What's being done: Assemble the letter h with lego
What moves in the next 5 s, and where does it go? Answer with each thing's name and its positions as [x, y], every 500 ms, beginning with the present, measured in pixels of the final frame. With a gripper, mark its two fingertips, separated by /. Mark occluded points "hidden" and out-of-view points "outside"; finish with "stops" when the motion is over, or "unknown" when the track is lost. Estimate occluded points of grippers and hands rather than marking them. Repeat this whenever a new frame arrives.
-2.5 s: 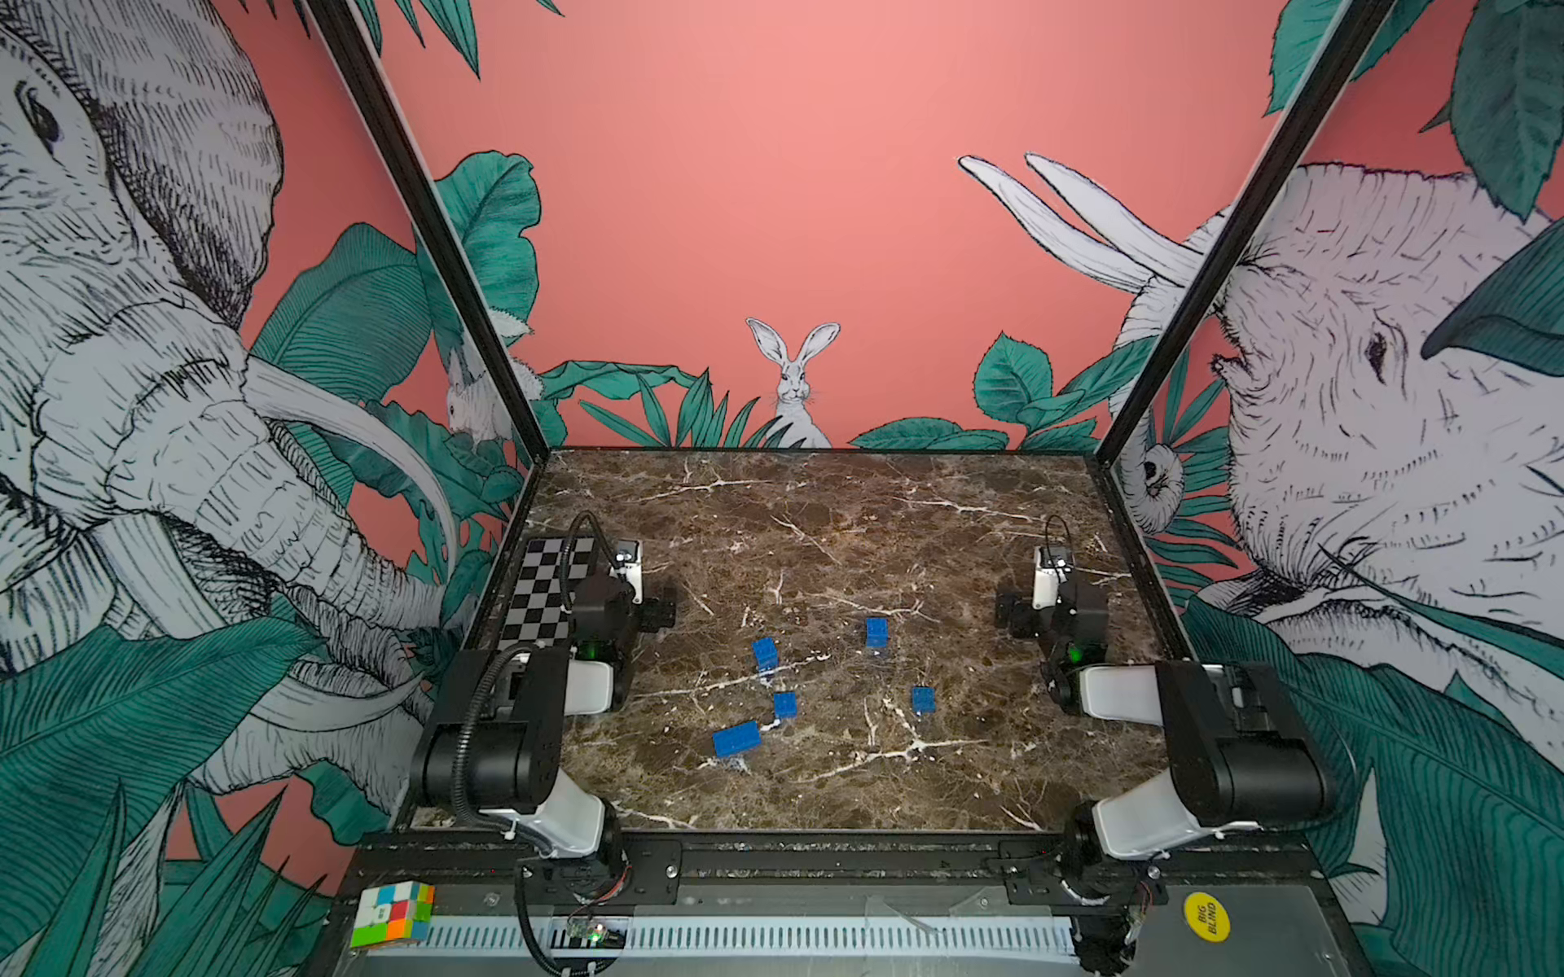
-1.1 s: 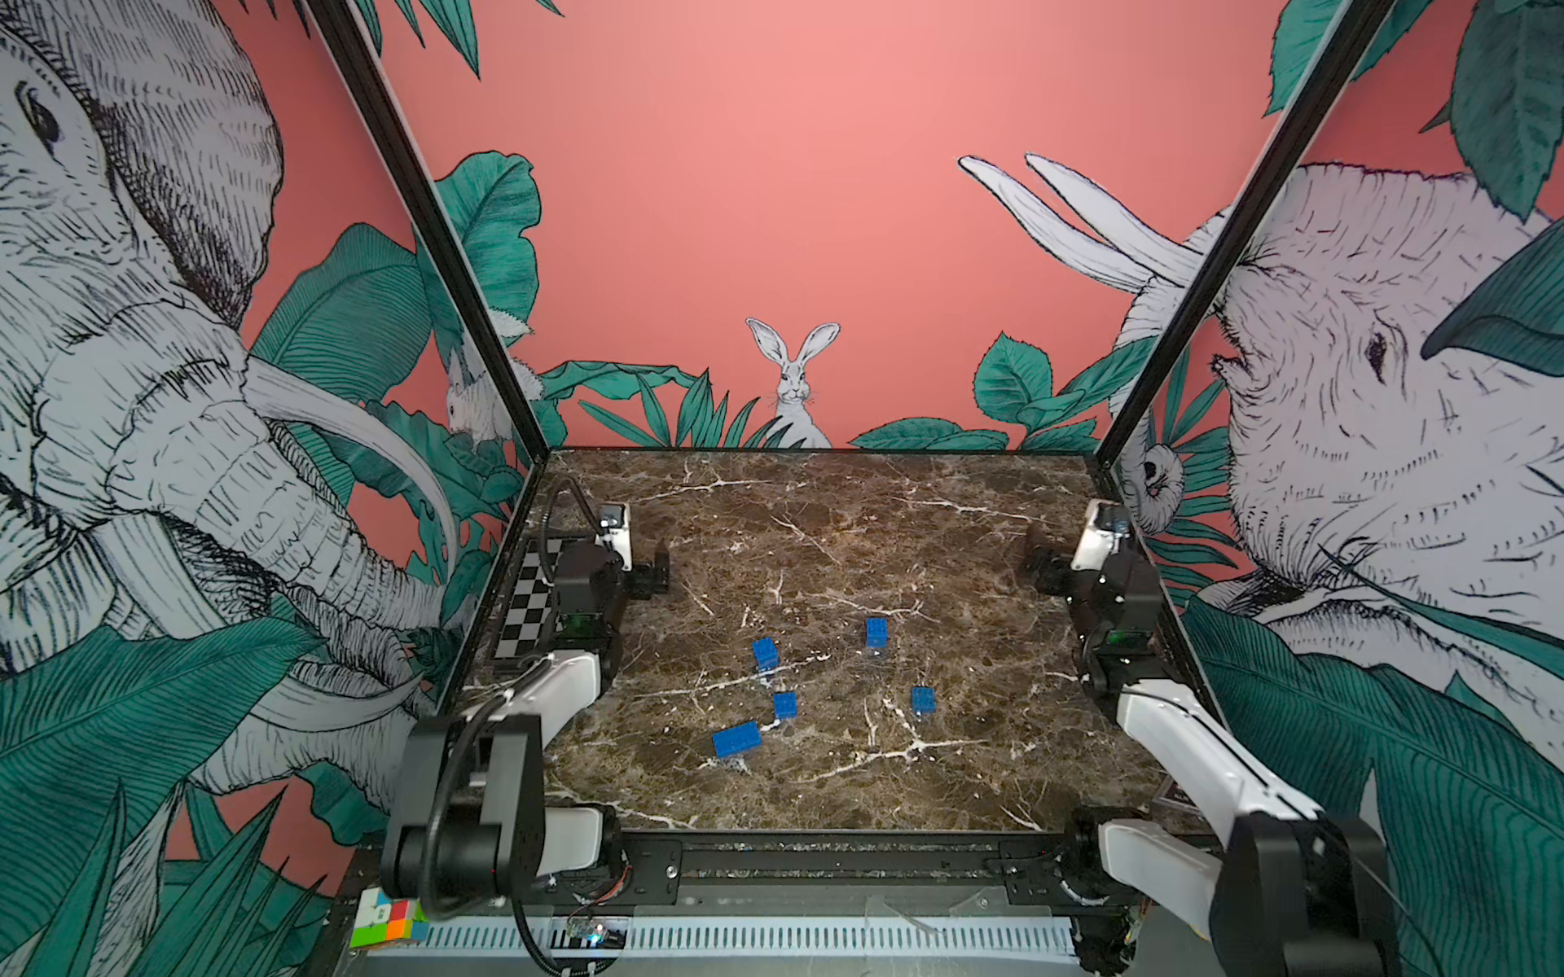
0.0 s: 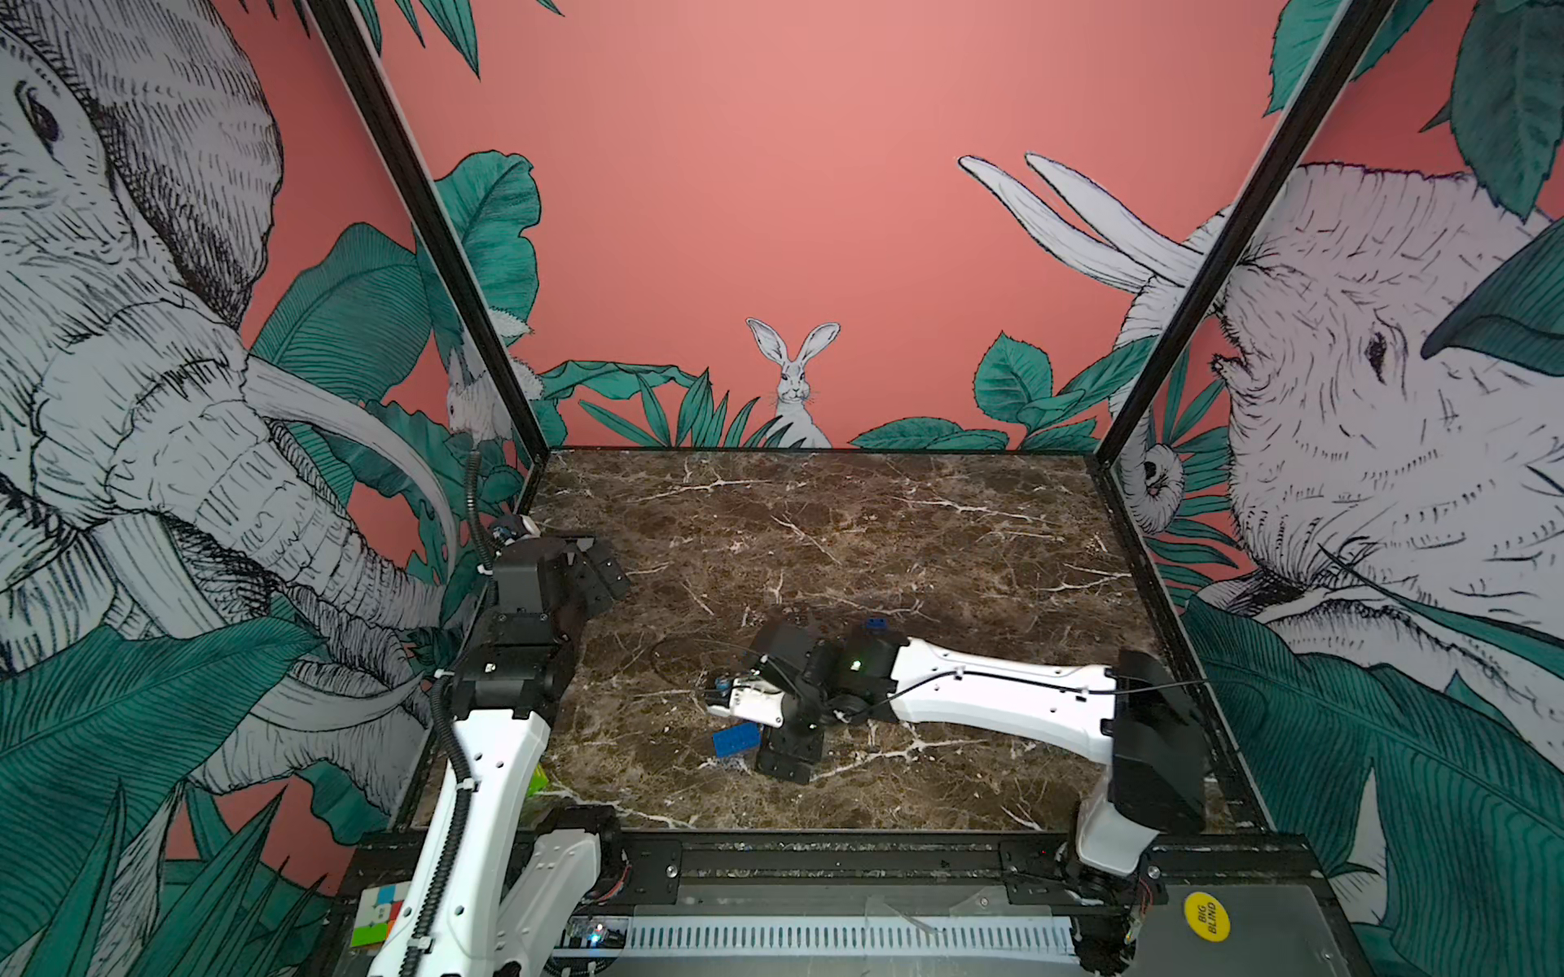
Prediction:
left gripper: [626, 591]/[609, 554] [621, 594]/[604, 559] [618, 594]/[604, 559] [618, 594]/[604, 559] [618, 594]/[604, 559] [622, 594]/[608, 559] [637, 597]/[622, 567] [660, 614]/[647, 587] [673, 632]/[660, 607] stops
right gripper: [777, 774]/[787, 733] [753, 769]/[753, 725] [745, 769]/[738, 725] [745, 763]/[736, 727] [745, 758]/[736, 730] [749, 753]/[741, 726] [795, 709]/[790, 684] [818, 663]/[809, 639] [811, 647]/[802, 622] stops

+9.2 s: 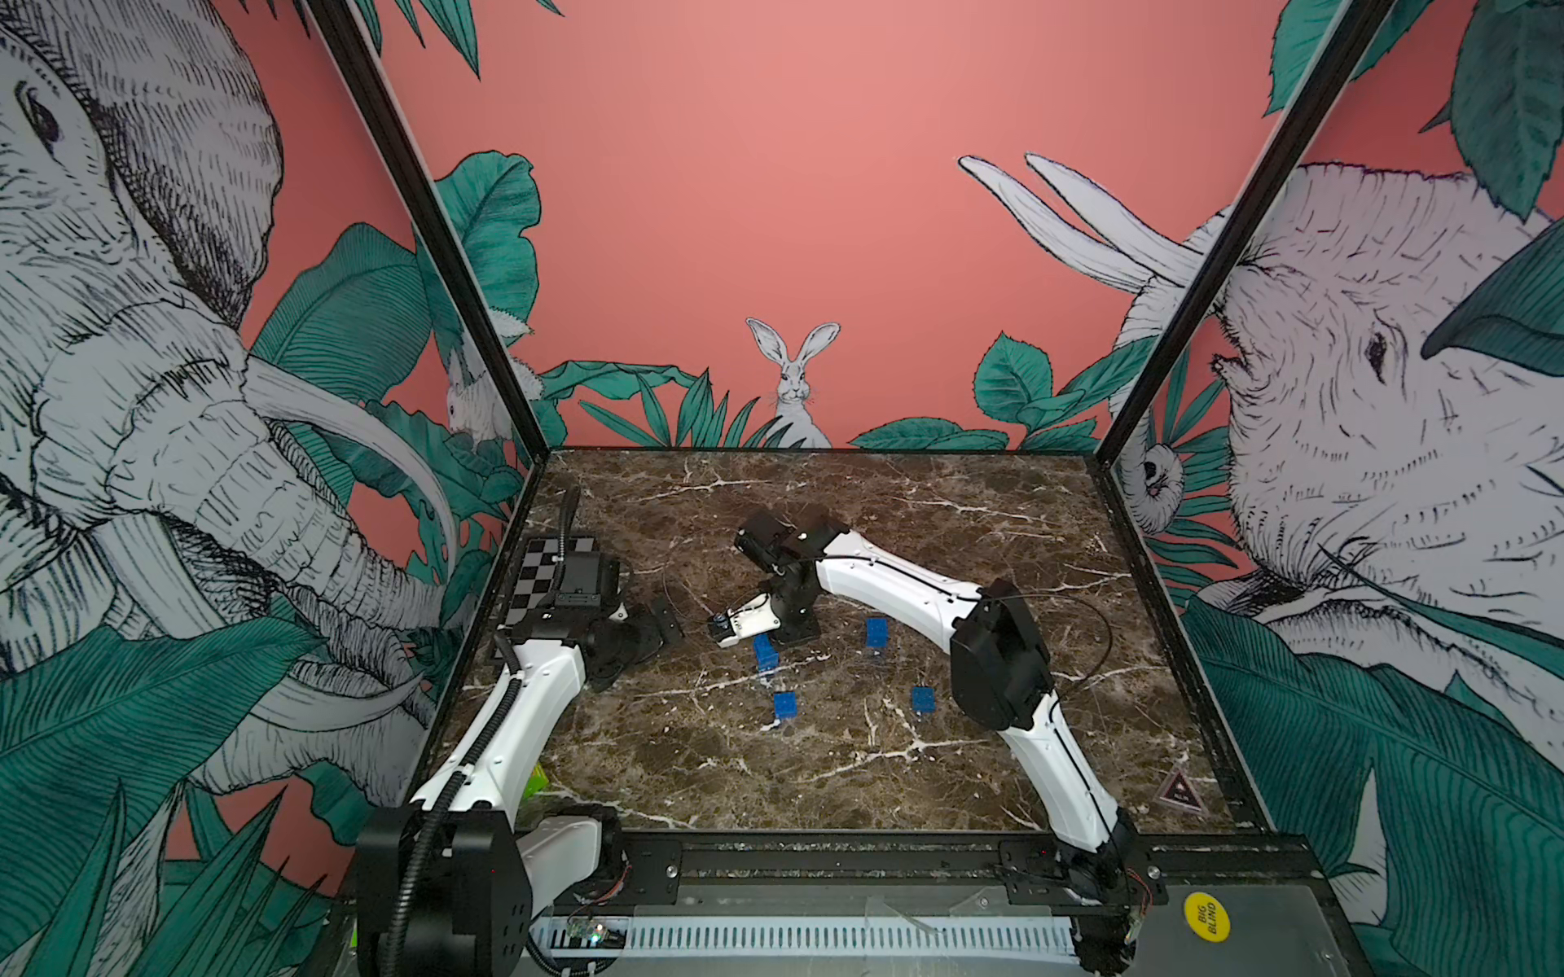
long blue lego brick: [777, 635] [777, 636] [777, 637] [775, 637] [777, 637] [777, 637] [777, 637] [778, 637] [787, 630] [826, 614] [849, 615]
small blue lego brick: [765, 655] [765, 655] [765, 655] [765, 655] [765, 655] [766, 655] [767, 655] [768, 654] [778, 647] [814, 631] [834, 632]
right gripper: [792, 642]/[782, 618] [792, 644]/[782, 619] [792, 645]/[782, 620] [790, 645]/[780, 620] [792, 645]/[782, 620] [792, 645]/[782, 620] [791, 645]/[781, 620] [790, 644]/[780, 620] [799, 638]/[791, 614] [837, 623]/[833, 599] [860, 624]/[858, 600]

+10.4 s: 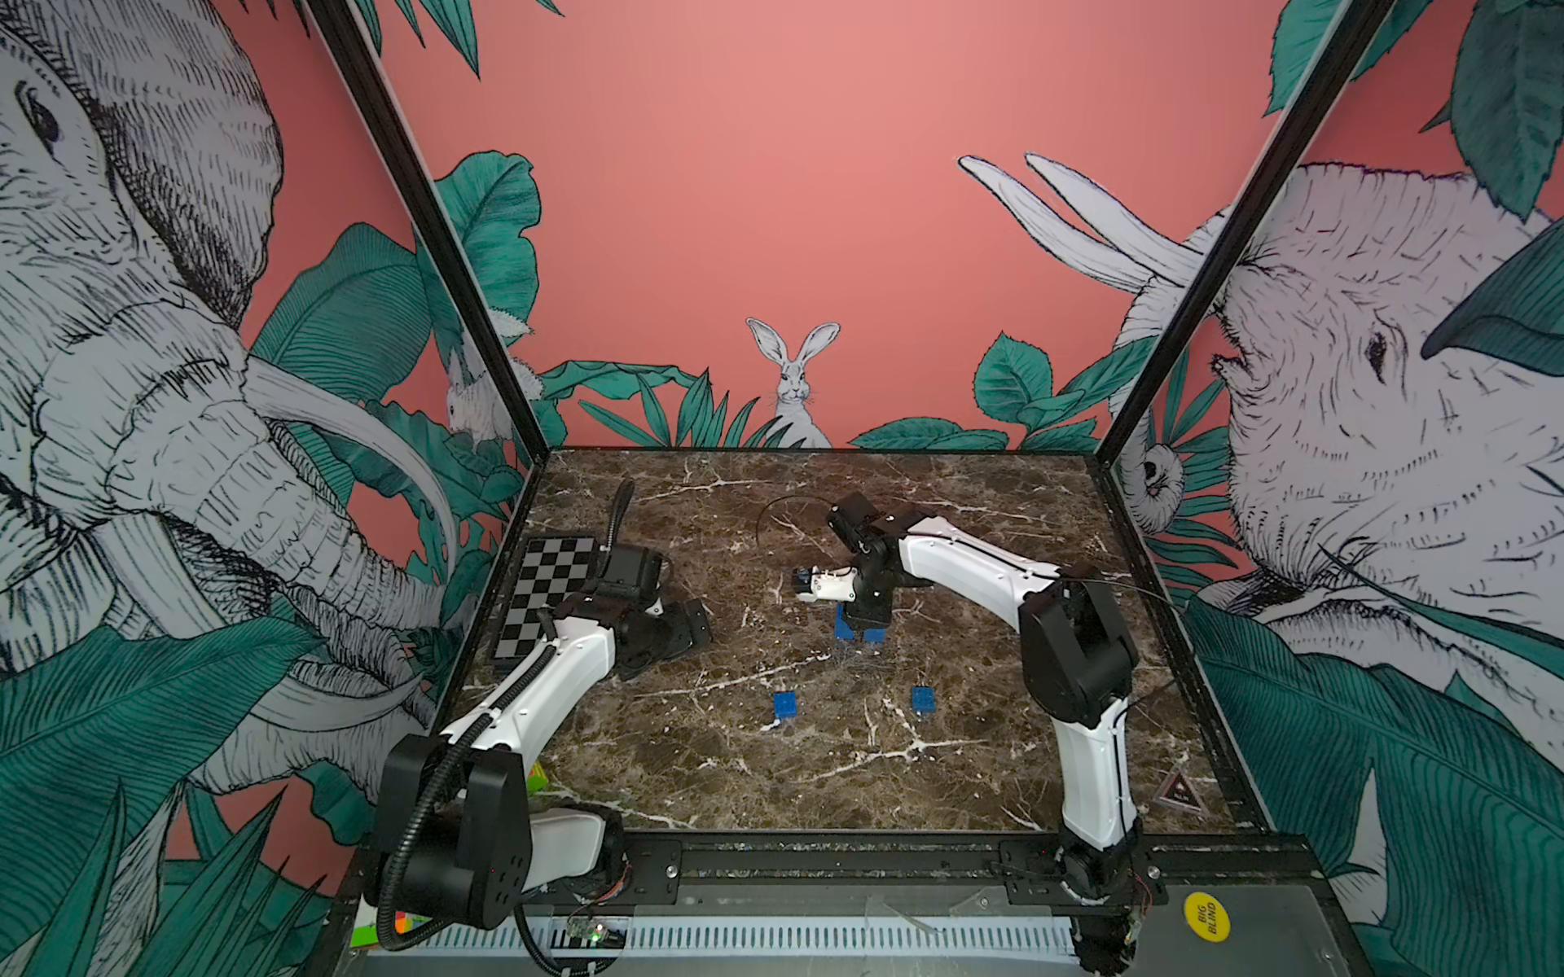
right gripper: [868, 628]/[870, 603] [869, 629]/[877, 590] [866, 619]/[877, 580] [844, 664]/[852, 625] [822, 708]/[826, 669] [797, 723]/[794, 686] [797, 723]/[792, 693] [804, 712]/[800, 687] [831, 670]/[831, 646] [864, 613]/[869, 591] [860, 615]/[862, 593]

